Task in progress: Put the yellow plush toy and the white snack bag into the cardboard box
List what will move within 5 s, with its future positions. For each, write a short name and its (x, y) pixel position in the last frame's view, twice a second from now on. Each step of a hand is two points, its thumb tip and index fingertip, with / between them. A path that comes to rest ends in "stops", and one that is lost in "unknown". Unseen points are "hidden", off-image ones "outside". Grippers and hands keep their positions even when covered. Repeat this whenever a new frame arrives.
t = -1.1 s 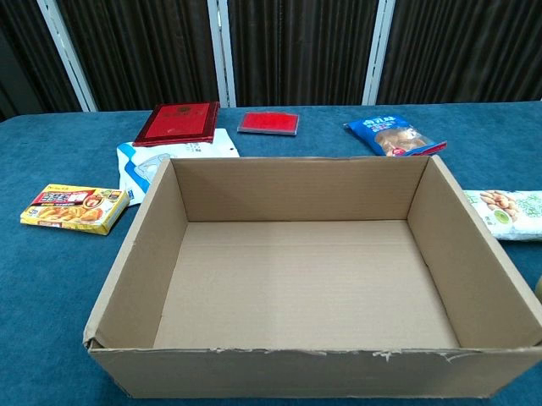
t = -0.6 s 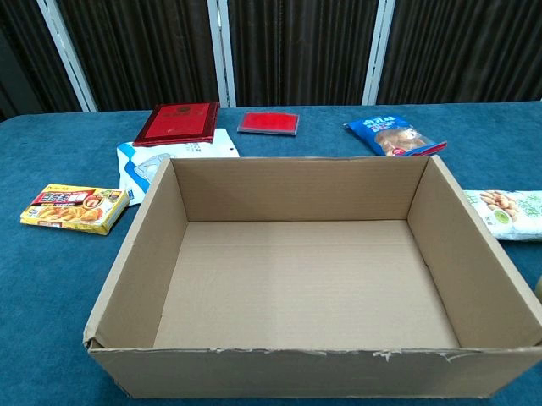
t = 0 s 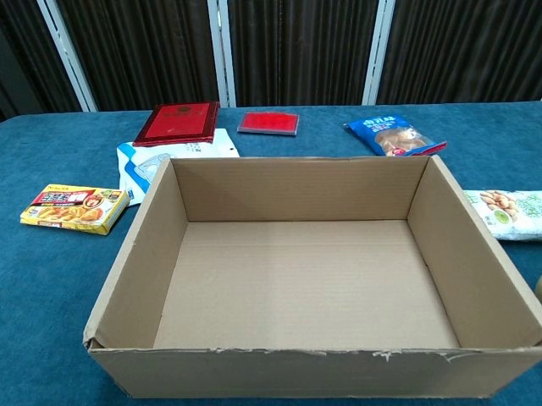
yellow plush toy: (539, 289) (538, 276) (534, 222) (513, 167) (433, 203) (399, 246) (404, 251) stops
white snack bag: (510, 215) (510, 215) (510, 215) (510, 215) (510, 215) (510, 215) (510, 215) (510, 215) (509, 213) (506, 203) (504, 185)
right robot hand: outside outside outside outside (463, 224)/(382, 140) (444, 250)/(347, 130) outside outside (539, 222)/(502, 168) (522, 216)/(473, 177) (507, 182)/(478, 160)

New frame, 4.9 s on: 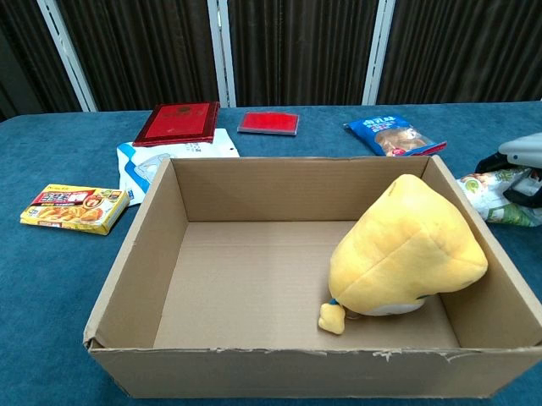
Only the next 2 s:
white snack bag: (505, 196) (500, 142) (467, 87) (376, 145) (324, 230)
right robot hand: (504, 194)/(476, 172) (519, 134)/(486, 113) (484, 77)/(448, 47) (385, 137)/(332, 91) (362, 239)/(262, 141)

